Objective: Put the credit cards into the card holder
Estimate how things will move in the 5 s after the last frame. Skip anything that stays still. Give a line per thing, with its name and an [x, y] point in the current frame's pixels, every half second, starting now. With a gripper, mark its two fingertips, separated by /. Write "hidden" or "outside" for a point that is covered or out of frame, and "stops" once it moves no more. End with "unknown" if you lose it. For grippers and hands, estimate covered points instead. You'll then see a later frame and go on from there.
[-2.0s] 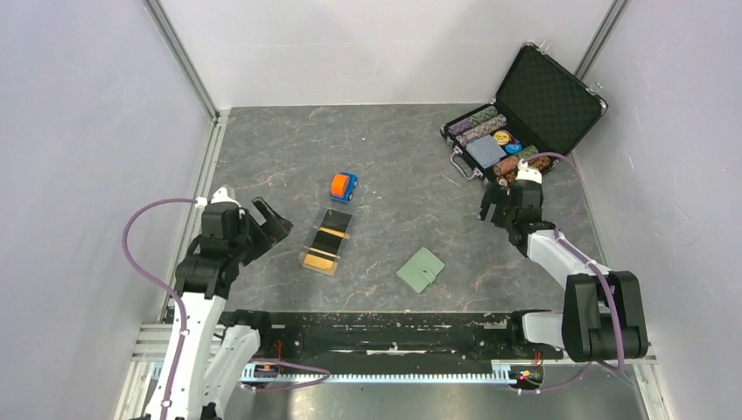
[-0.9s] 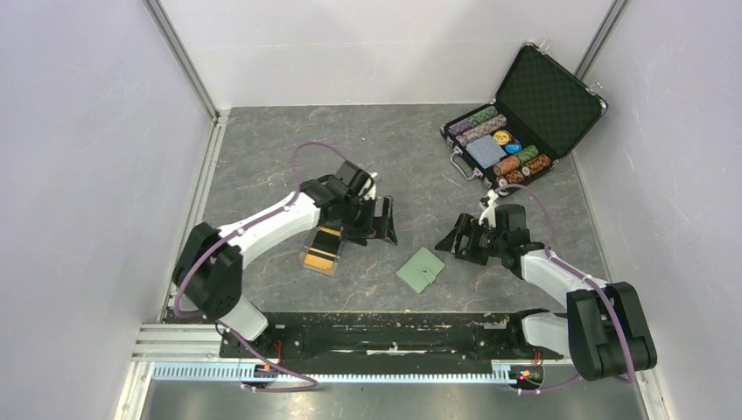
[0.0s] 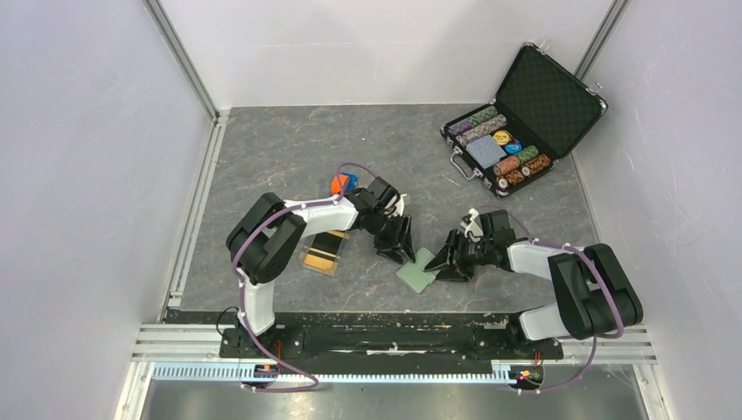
green card holder: [420, 269] [415, 260] [407, 219] [404, 217] [400, 216] [390, 214] [385, 219] [381, 221] stops
robot's left gripper: [402, 261]/[414, 261] [401, 257]/[416, 255] [388, 229]/[410, 227] [389, 229]/[402, 227] [395, 229]/[395, 229] [386, 226]/[386, 226] [381, 232]/[381, 232] [380, 234]/[380, 234] [377, 237]/[377, 237] stops
robot's right gripper: [426, 268]/[435, 276] [426, 258]/[426, 258] [417, 218]/[418, 218] [414, 216]/[415, 216] [410, 211]/[424, 214] [392, 220]/[414, 220] [387, 219]/[411, 218] [394, 230]/[418, 227] [386, 221]/[411, 216] [383, 228]/[405, 224] [396, 228]/[416, 223]

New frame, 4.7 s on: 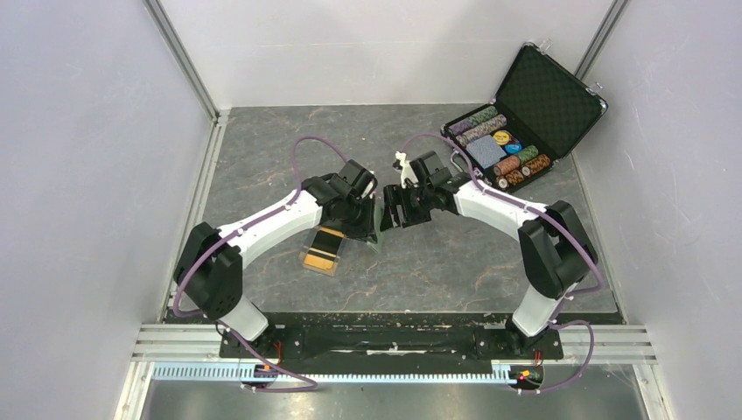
green card holder: [377, 225] [381, 222] [386, 223] [386, 220] [386, 217] [396, 184] [381, 195] [375, 208] [377, 214] [378, 221] [384, 226]
robot's left gripper: [374, 240]/[374, 240] [376, 235]/[376, 235] [383, 236]/[383, 236] [386, 234]/[386, 234] [383, 230]/[383, 230] [338, 208]/[367, 202] [335, 187]/[361, 200] [347, 178]/[366, 203] [362, 178]/[374, 203] [382, 183]/[389, 208] [373, 193]/[381, 220]
robot's right gripper: [383, 228]/[403, 224] [412, 230]/[433, 224] [408, 215]/[428, 213] [400, 227]/[410, 226] [400, 222]/[400, 222] [395, 192]/[395, 192] [388, 182]/[388, 182] [386, 187]/[386, 187] [379, 196]/[379, 196] stops

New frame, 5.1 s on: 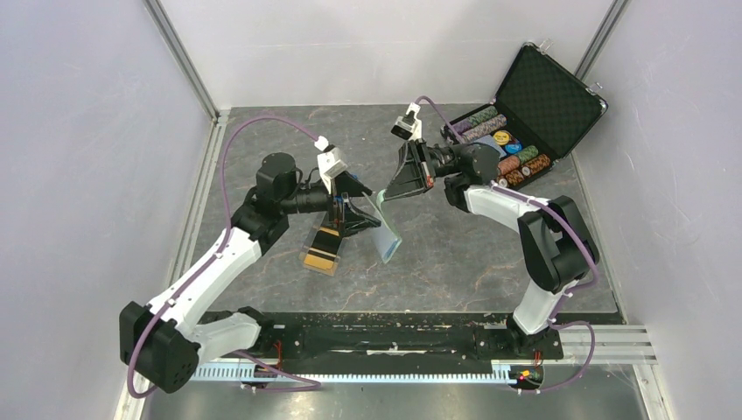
green card holder: [385, 227] [386, 205] [390, 202] [389, 222] [382, 232] [384, 233] [386, 235] [389, 236] [395, 231] [399, 218] [402, 200]
robot's left gripper: [372, 193]/[380, 220] [358, 184]/[374, 209] [346, 188]/[364, 214] [357, 192]/[368, 224] [383, 197]/[390, 231] [387, 197]/[394, 224] [385, 221]/[385, 221] [391, 220]/[391, 220] [400, 215]/[400, 215] [372, 181]/[395, 199] [343, 199]/[371, 205]
robot's right gripper: [383, 196]/[383, 196] [393, 189]/[393, 189] [392, 189]/[392, 189] [395, 199]/[395, 199] [388, 210]/[388, 210] [388, 213]/[388, 212] [390, 203]/[390, 199] [406, 206]/[412, 191] [400, 223]/[401, 212] [402, 211]/[402, 211] [409, 187]/[409, 187]

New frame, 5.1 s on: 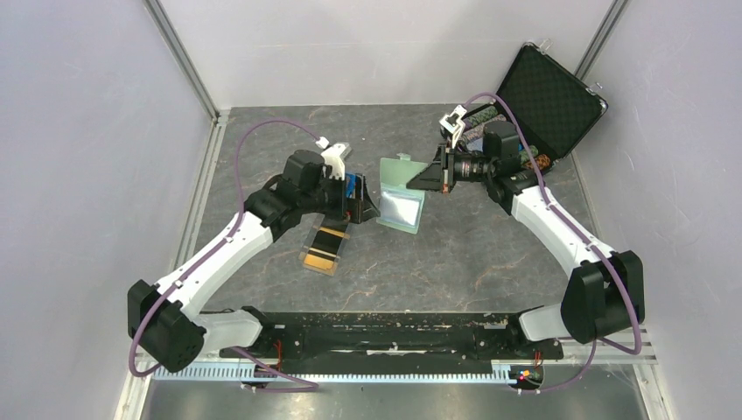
robot's left gripper: [353, 207]/[378, 212] [374, 210]/[392, 212] [377, 203]/[391, 204] [375, 203]/[390, 204] [380, 202]/[390, 203] [380, 202]/[389, 202] [379, 197]/[390, 197] [384, 206]/[390, 206] stops

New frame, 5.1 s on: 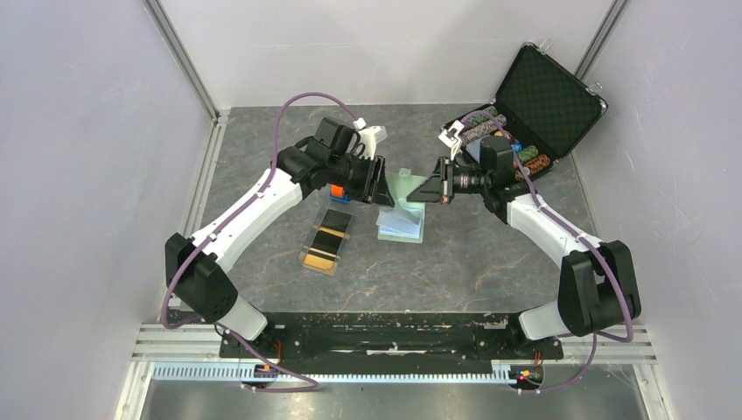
robot's left gripper: [384, 202]/[394, 204] [385, 197]/[397, 198] [383, 185]/[392, 181] [384, 177]/[389, 173] [378, 184]/[385, 181] [381, 190]/[392, 189] [382, 192]/[392, 191] [382, 193]/[392, 192] [382, 194]/[392, 193] [382, 195]/[391, 194] [383, 200]/[391, 200]
robot's right gripper: [408, 198]/[408, 198] [408, 197]/[408, 197] [405, 187]/[405, 187] [403, 183]/[403, 183] [403, 185]/[404, 185] [402, 189]/[402, 189] stops

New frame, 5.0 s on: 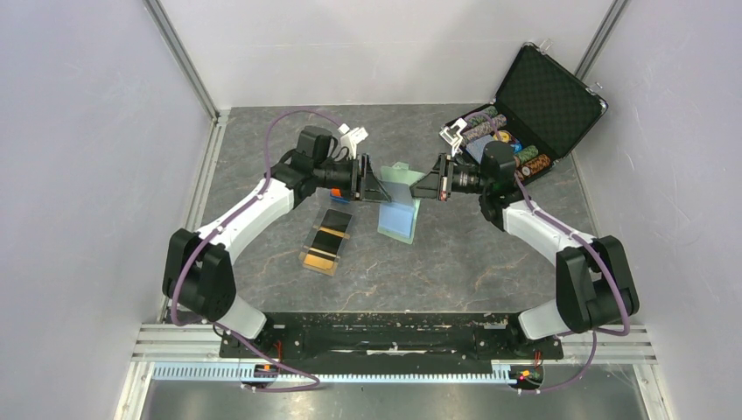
green card holder: [400, 204] [402, 204] [403, 205] [404, 204] [406, 202] [406, 202] [403, 203] [401, 205] [390, 213] [379, 222] [376, 238]
robot's left gripper: [383, 199]/[391, 199] [387, 199]/[391, 199] [390, 200]/[390, 200] [389, 198]/[395, 197] [393, 192]/[397, 192] [388, 193]/[396, 193] [396, 192]/[399, 194] [396, 198]/[396, 198] [392, 202]/[392, 202] [373, 216]/[373, 216] [375, 230]/[375, 230]
robot's right gripper: [403, 193]/[403, 193] [404, 194]/[404, 194] [404, 196]/[404, 196] [405, 196]/[405, 196] [406, 194]/[406, 194] [406, 194]/[406, 194] [408, 193]/[408, 193] [408, 196]/[408, 196] [407, 199]/[405, 199] [405, 203]/[417, 199] [405, 213]/[420, 203]

